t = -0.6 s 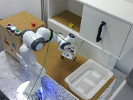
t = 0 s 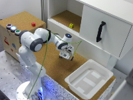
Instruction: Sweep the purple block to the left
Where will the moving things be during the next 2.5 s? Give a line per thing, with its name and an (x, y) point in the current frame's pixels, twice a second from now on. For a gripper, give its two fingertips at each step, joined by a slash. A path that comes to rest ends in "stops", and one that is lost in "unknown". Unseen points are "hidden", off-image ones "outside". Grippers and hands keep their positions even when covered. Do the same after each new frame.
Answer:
purple block: (61, 56) (58, 56) (55, 55) (53, 54) (51, 53) (50, 52)
robot gripper: (62, 57)/(63, 56) (60, 56)/(60, 55) (57, 56)/(57, 55) (55, 55)/(55, 54) (53, 54)/(53, 53) (51, 53)/(52, 52)

